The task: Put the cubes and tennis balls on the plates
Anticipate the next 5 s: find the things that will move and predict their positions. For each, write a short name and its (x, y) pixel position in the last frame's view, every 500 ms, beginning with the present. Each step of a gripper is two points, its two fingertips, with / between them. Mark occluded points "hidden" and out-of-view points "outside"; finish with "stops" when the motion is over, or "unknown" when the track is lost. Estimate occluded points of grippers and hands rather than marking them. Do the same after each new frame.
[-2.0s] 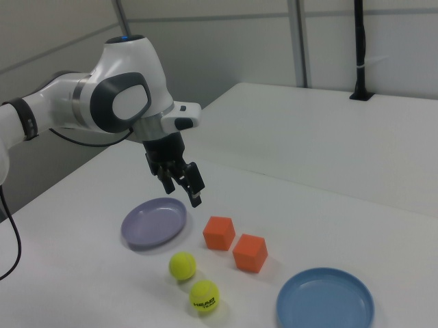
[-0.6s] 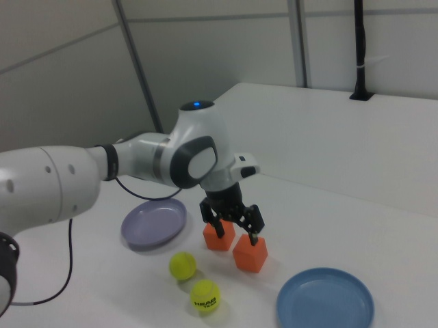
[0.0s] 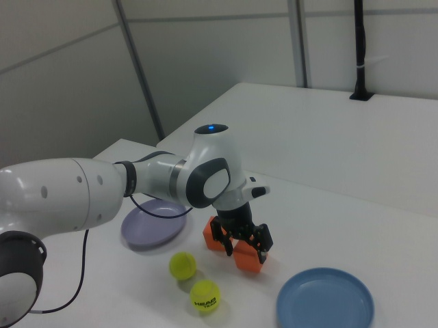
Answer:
orange cube: (250, 254) (273, 264) (295, 274) (306, 292) (309, 312) stops
orange cube: (219, 233) (219, 233) (219, 233) (219, 233) (219, 233) (219, 233) (225, 229) (235, 223) (247, 222) (284, 258) (300, 279)
gripper: (262, 261)/(232, 255) (263, 260)/(244, 255) (289, 258)/(266, 251) (326, 308)/(301, 296) (332, 284)/(294, 267) (232, 219)/(201, 210) (226, 237)/(198, 229) (227, 242)/(204, 236) (257, 226)/(240, 219) (301, 268)/(280, 258) (312, 287)/(288, 275)

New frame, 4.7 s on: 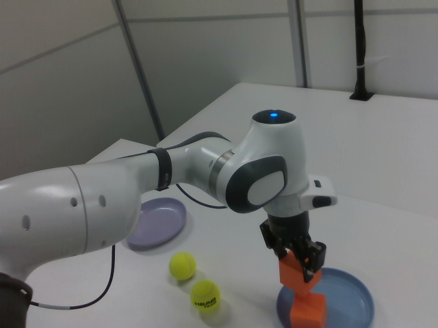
orange cube: (300, 273) (301, 284) (302, 293) stops
yellow tennis ball: (205, 296) (205, 296) (205, 296) (204, 296) (203, 299) (202, 307) (201, 317) (199, 327) (197, 326) (194, 326) (172, 247)
yellow tennis ball: (183, 266) (183, 266) (183, 266) (183, 266) (183, 264) (183, 258) (182, 250) (181, 243) hidden hidden (181, 240)
gripper: (308, 279)/(286, 267) (312, 295)/(289, 282) (327, 290)/(288, 270) (252, 241)/(214, 228) (207, 274)/(178, 263) (208, 277)/(180, 268) (201, 287)/(172, 281) (215, 311)/(184, 304) outside outside (188, 225)/(169, 223)

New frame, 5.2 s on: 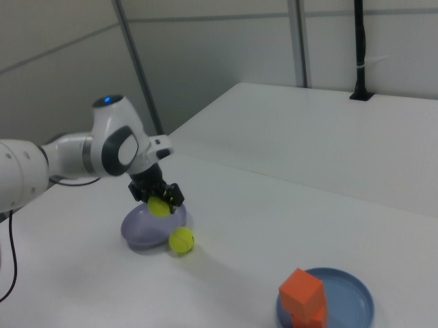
yellow tennis ball: (160, 204) (151, 215) (161, 216) (168, 218) hidden hidden (170, 221) stops
yellow tennis ball: (181, 240) (181, 240) (181, 240) (181, 240) (181, 240) (181, 240) (187, 230) (170, 221) (136, 215) (146, 217) (151, 218)
gripper: (176, 214)/(158, 212) (165, 222)/(149, 222) (171, 209)/(147, 210) (182, 219)/(157, 219) (191, 246)/(167, 245) (195, 241)/(167, 244) (204, 242)/(184, 245) (184, 214)/(163, 217) (148, 217)/(129, 222) (152, 204)/(126, 210) (137, 171)/(111, 171)

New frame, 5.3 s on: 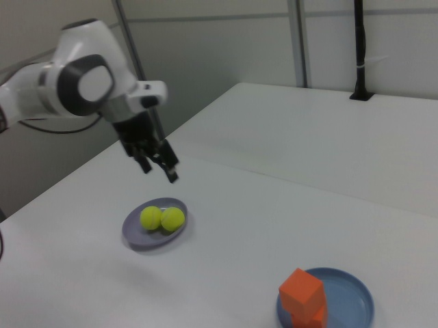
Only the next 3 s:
gripper: (173, 181)/(149, 173) (194, 200)/(171, 185) (192, 196)/(169, 181) (191, 188)/(165, 176) (194, 189)/(169, 176) (194, 189)/(169, 177) (196, 193)/(171, 180)

